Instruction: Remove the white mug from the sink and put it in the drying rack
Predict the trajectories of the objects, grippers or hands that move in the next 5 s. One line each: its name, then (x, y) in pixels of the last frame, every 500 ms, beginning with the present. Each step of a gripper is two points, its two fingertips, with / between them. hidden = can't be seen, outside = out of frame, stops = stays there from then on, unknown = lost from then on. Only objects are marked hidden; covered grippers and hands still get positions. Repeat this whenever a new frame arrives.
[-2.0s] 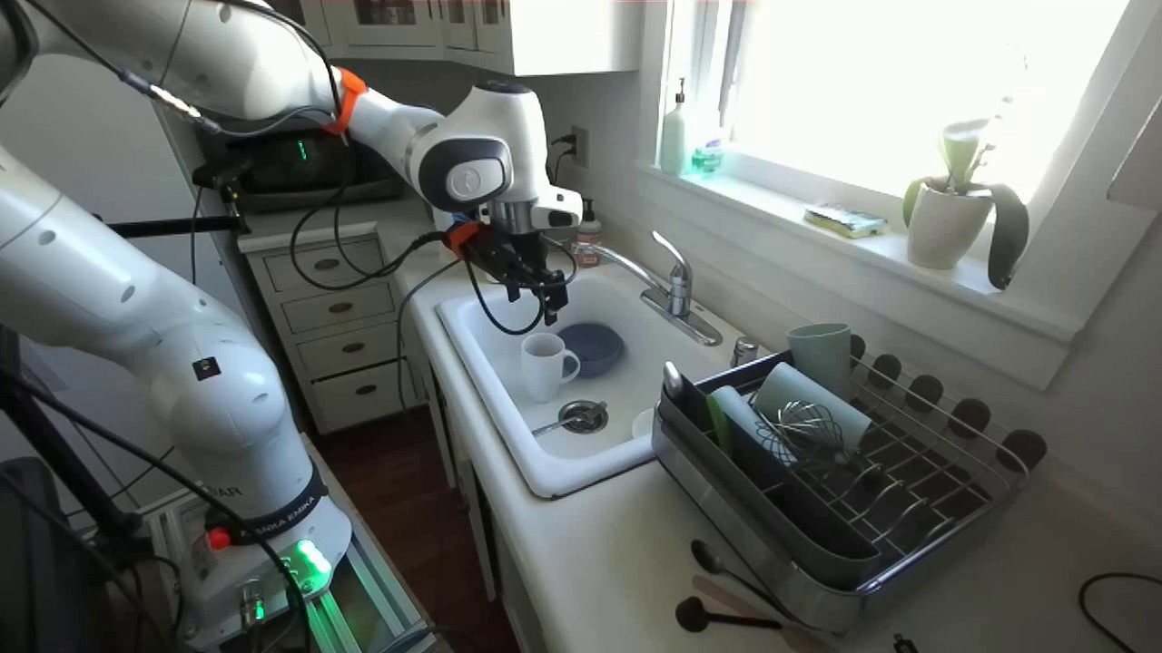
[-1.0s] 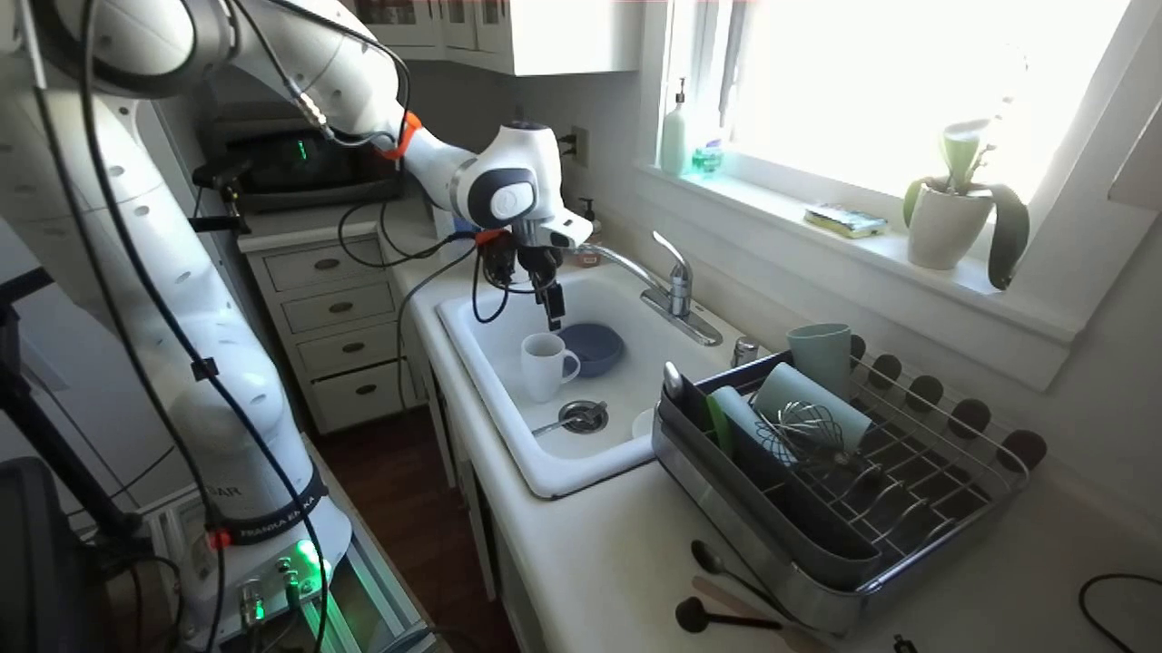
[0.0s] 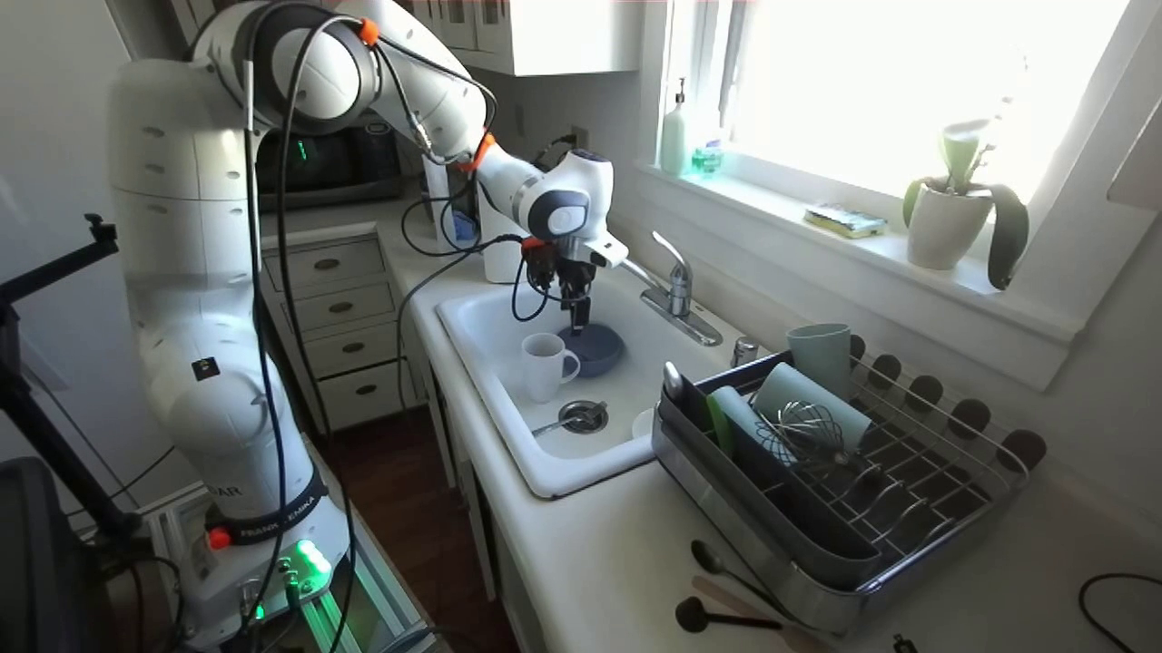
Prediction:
white mug: (545, 366) (545, 366) (545, 366) (545, 366) (545, 366) (545, 366) (544, 366) (545, 365) (547, 361) (550, 348) (573, 317)
gripper: (575, 335)/(567, 311) (567, 355)/(561, 330) (573, 361)/(568, 336) (574, 368)/(570, 344) (571, 367)/(569, 352) (569, 361)/(569, 356) (568, 361)/(568, 356) (567, 355)/(567, 350) (567, 353)/(567, 348) (572, 343)/(573, 338) (600, 320)/(601, 314)

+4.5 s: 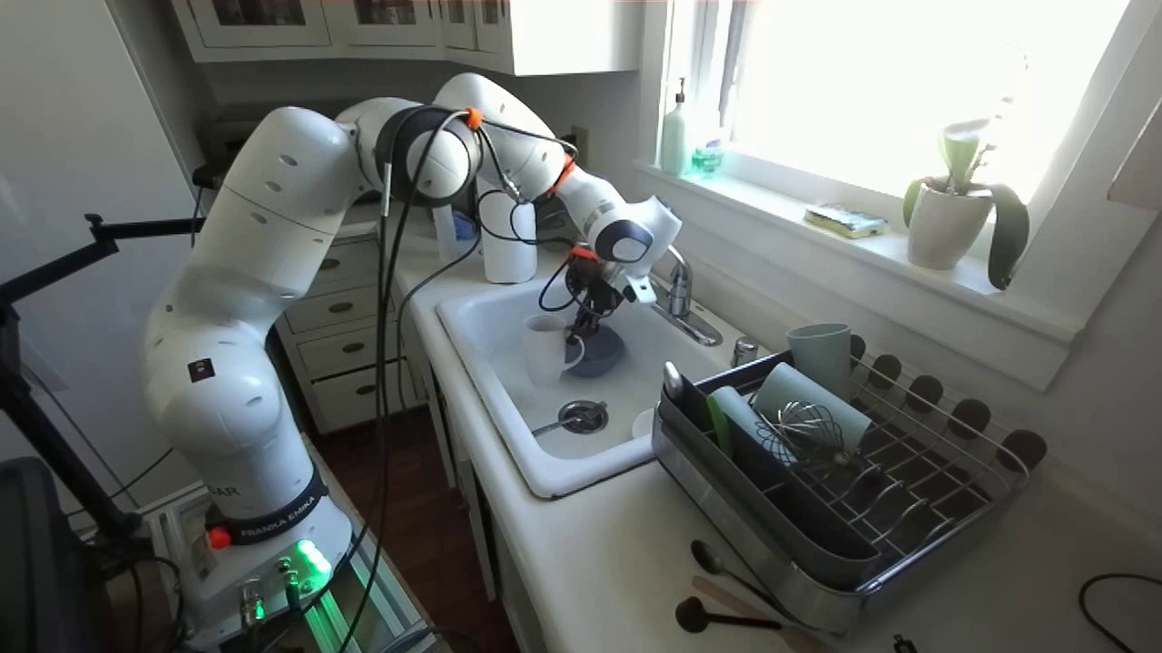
white mug: (548, 350) (572, 319) (596, 288) (638, 267) (681, 245) (738, 254) (794, 264) (838, 286) (879, 321) (902, 371) (912, 403)
gripper: (571, 344)/(571, 339) (598, 322)/(599, 317) (623, 284)/(624, 278) (652, 251)/(655, 245) (712, 241)/(719, 235) (763, 251)/(774, 245) (821, 253)/(834, 246) (869, 271)/(885, 265) (903, 308)/(920, 301) (924, 358)/(941, 352) (938, 385)/(955, 380)

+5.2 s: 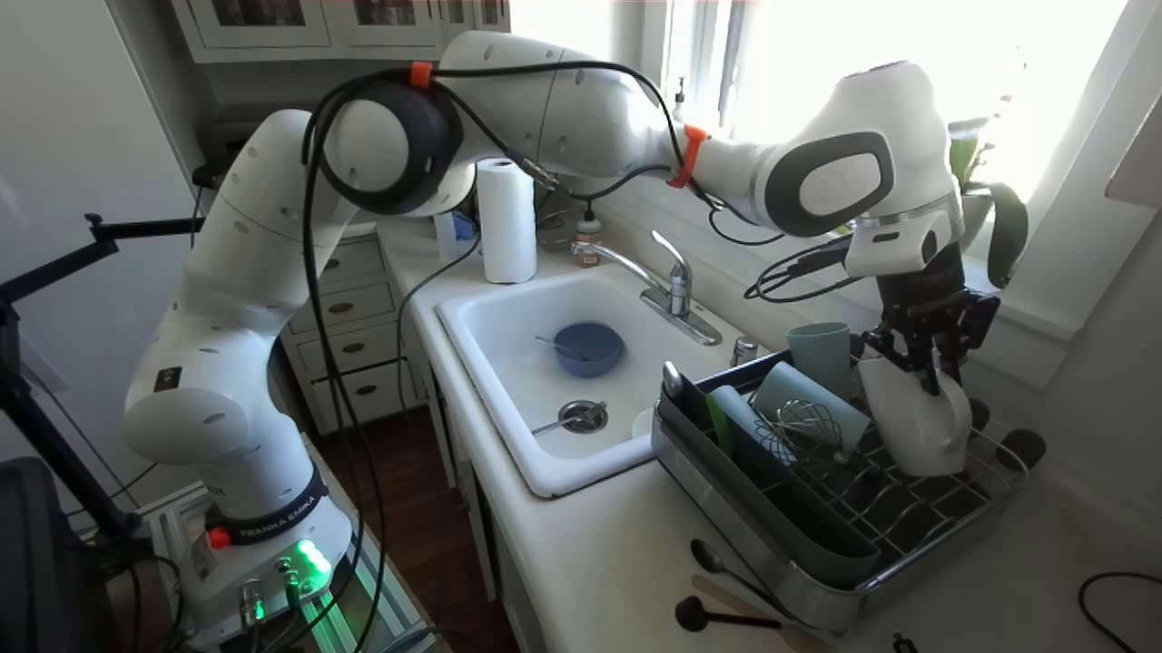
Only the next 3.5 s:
gripper: (934, 391)/(952, 385) (917, 395)/(932, 389) (916, 389)/(930, 382) (908, 382)/(933, 369) (899, 372)/(933, 353) (821, 308)/(867, 280) (734, 262)/(767, 237) (649, 248)/(667, 227)

